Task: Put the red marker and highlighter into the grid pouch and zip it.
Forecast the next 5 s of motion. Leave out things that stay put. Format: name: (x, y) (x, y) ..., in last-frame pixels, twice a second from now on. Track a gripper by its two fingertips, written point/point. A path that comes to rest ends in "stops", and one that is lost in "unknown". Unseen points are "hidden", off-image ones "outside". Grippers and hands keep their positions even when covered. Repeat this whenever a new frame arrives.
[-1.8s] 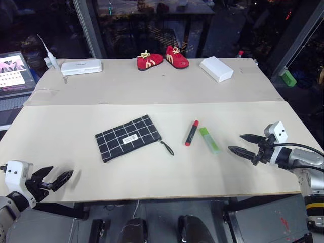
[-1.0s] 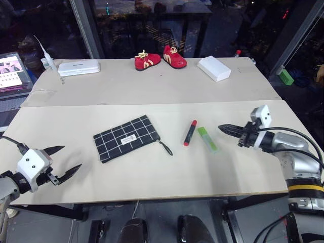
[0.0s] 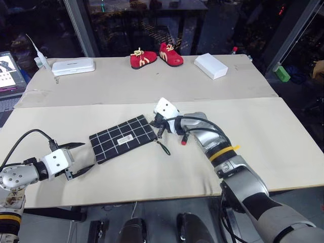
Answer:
black grid pouch: (124, 139) (126, 139) (128, 139) (129, 139) (129, 139) (128, 137) (126, 133) (125, 131) stops
left gripper: (86, 144)/(95, 165) (93, 140)/(100, 162) (100, 137)/(106, 160) (108, 136)/(112, 158) (115, 144)/(118, 155) (118, 148)/(118, 151) (117, 144)/(118, 146) (117, 142)/(119, 144) stops
right gripper: (150, 123)/(149, 124) (150, 127)/(149, 129) (150, 131)/(149, 133) (150, 133)/(149, 135) (150, 133)/(149, 135) (151, 131)/(150, 134) (162, 124)/(156, 130) (165, 122)/(157, 129) (157, 124)/(152, 129) (149, 129)/(146, 131) (141, 135)/(139, 137)

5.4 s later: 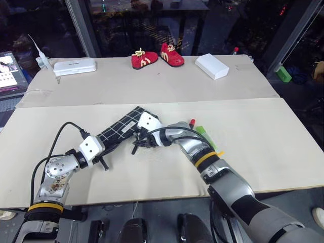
black grid pouch: (127, 129) (129, 129) (132, 130) (135, 130) (136, 129) (138, 130) (139, 130) (139, 131) (139, 132) (140, 134) (138, 131)
green highlighter: (206, 139) (206, 139) (207, 139) (208, 139) (208, 139) (211, 133) (189, 128) (180, 129) (176, 129) (172, 130) hidden
left gripper: (118, 141)/(120, 143) (120, 140)/(122, 143) (123, 140)/(124, 142) (125, 139)/(126, 142) (126, 139)/(128, 141) (127, 139)/(129, 142) (128, 140)/(130, 143) (129, 142)/(131, 145) (130, 144)/(131, 147) stops
right gripper: (135, 141)/(132, 143) (165, 134)/(158, 140) (199, 128)/(186, 136) (217, 129)/(203, 137) (213, 136)/(203, 143) (215, 133)/(209, 137) (192, 126)/(188, 133) (183, 125)/(179, 134) (179, 126)/(175, 134) (167, 128)/(166, 135) (148, 129)/(144, 139)

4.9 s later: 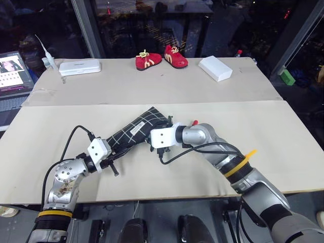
red and black marker: (191, 133) (191, 133) (190, 133) (191, 133) (190, 133) (189, 132) (188, 120) (182, 115) (171, 130) (157, 133) (152, 130)
right gripper: (147, 133)/(145, 139) (151, 115)/(141, 140) (181, 109)/(173, 128) (188, 122)/(179, 132) (187, 124)/(180, 132) (184, 126)/(181, 132) (188, 117)/(184, 121) (181, 112)/(179, 117) (169, 127)/(169, 132) (151, 132)/(151, 138) (163, 108)/(164, 130)

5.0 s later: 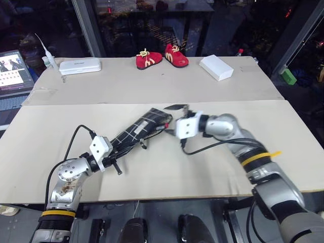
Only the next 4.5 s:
black grid pouch: (141, 131) (143, 134) (145, 135) (145, 135) (146, 135) (147, 135) (147, 135) (154, 139) (166, 145) (167, 147)
left gripper: (132, 145)/(134, 147) (133, 144)/(135, 147) (134, 143)/(136, 145) (135, 143)/(136, 146) (136, 144)/(137, 147) (137, 144)/(138, 147) (137, 145)/(139, 147) (142, 147)/(143, 150) (151, 150)/(152, 157) (154, 150)/(156, 162)
right gripper: (163, 108)/(164, 130) (167, 120)/(161, 139) (157, 142)/(149, 158) (147, 144)/(141, 154) (148, 142)/(146, 146) (169, 136)/(168, 139) (187, 130)/(184, 135) (198, 136)/(193, 146) (217, 143)/(212, 155) (219, 143)/(213, 154)

